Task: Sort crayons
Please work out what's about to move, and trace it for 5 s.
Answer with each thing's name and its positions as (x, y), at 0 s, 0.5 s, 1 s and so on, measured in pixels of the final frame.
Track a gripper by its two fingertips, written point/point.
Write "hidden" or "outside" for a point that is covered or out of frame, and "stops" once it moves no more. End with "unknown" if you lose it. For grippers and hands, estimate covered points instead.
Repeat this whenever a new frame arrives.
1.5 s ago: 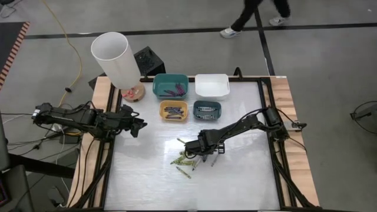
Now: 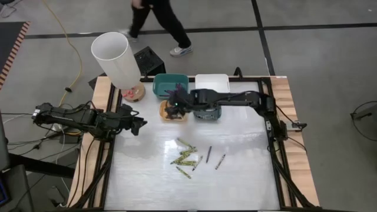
robot's left gripper: (144, 120)/(147, 122) (143, 115)/(146, 117) (142, 113)/(146, 115) (143, 113)/(146, 115) (143, 113)/(146, 115) (143, 113)/(146, 115) (143, 115)/(147, 117) (143, 115)/(147, 117) (145, 120)/(148, 123) stops
robot's right gripper: (178, 107)/(178, 107) (165, 101)/(165, 101) (168, 109)/(168, 109) (171, 111)/(171, 111) (172, 115)/(172, 114) (173, 114)/(173, 113) (168, 111)/(169, 107) (186, 116)/(189, 114) (193, 140)/(198, 138) (193, 142)/(198, 140) (219, 143)/(224, 143)

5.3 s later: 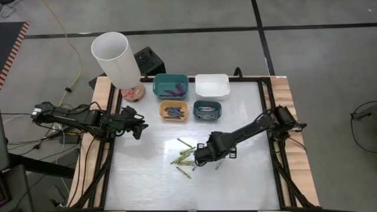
robot's left gripper: (145, 122)/(148, 125) (145, 122)/(148, 125) (145, 122)/(148, 125) (145, 122)/(148, 125) (145, 122)/(148, 125) (145, 122)/(148, 125) (145, 120)/(148, 122) (144, 117)/(148, 119) (143, 115)/(147, 117) (142, 112)/(146, 114) (142, 112)/(146, 114)
robot's right gripper: (213, 151)/(218, 151) (209, 152)/(213, 152) (206, 156)/(211, 156) (208, 156)/(209, 156) (208, 152)/(208, 152) (198, 136)/(198, 136) (180, 115)/(180, 115) (170, 104)/(170, 104) (172, 110)/(172, 110) (175, 116)/(175, 116) (175, 114)/(175, 114)

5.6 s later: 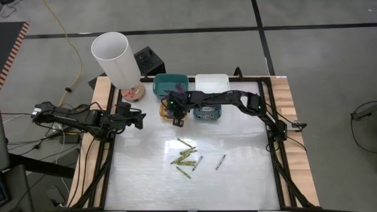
robot's left gripper: (142, 112)/(146, 114) (143, 117)/(147, 119) (145, 119)/(148, 122) (145, 121)/(148, 124) stops
robot's right gripper: (175, 115)/(175, 113) (173, 108)/(174, 105) (194, 122)/(196, 120) (196, 149)/(200, 148) (201, 162)/(205, 161) (225, 141)/(229, 141) (229, 158)/(233, 158) (224, 159)/(230, 161) (221, 160)/(228, 162) stops

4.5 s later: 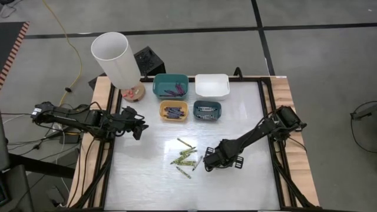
robot's left gripper: (146, 123)/(148, 126) (145, 122)/(148, 126) (145, 122)/(148, 126) (145, 122)/(148, 126) (145, 122)/(148, 125) (145, 119)/(148, 122) (144, 116)/(147, 118) stops
robot's right gripper: (219, 159)/(226, 161) (222, 159)/(225, 160) (221, 161)/(224, 162) (222, 160)/(222, 160) (206, 150)/(206, 150) (191, 113)/(191, 113) (204, 109)/(204, 109) (208, 113)/(208, 113) (206, 115)/(206, 114) (205, 115)/(205, 113) (187, 124)/(187, 121)

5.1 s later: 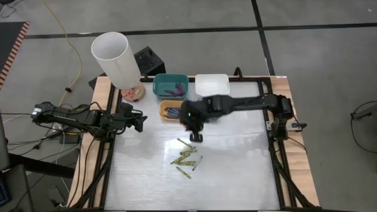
robot's right gripper: (186, 130)/(186, 128) (192, 154)/(191, 150) (194, 165)/(191, 157) (198, 165)/(194, 158) (201, 164)/(197, 158) (199, 163)/(198, 160) (200, 163)/(200, 163) (206, 162)/(206, 162) (211, 129)/(211, 129) (212, 106)/(212, 106) (207, 108)/(207, 108)

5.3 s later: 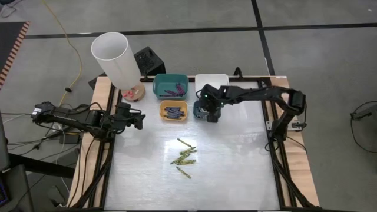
robot's left gripper: (141, 114)/(145, 115) (141, 114)/(145, 115) (142, 114)/(146, 116) (142, 114)/(146, 116) (142, 115)/(146, 117) (143, 119)/(147, 122) stops
robot's right gripper: (205, 110)/(205, 110) (205, 111)/(205, 111) (206, 113)/(206, 112) (202, 111)/(203, 108) (187, 116)/(188, 114) (183, 130)/(184, 127) (181, 139)/(182, 137) (183, 144)/(184, 141) (182, 144)/(185, 138) (184, 146)/(187, 140) (187, 145)/(188, 143)

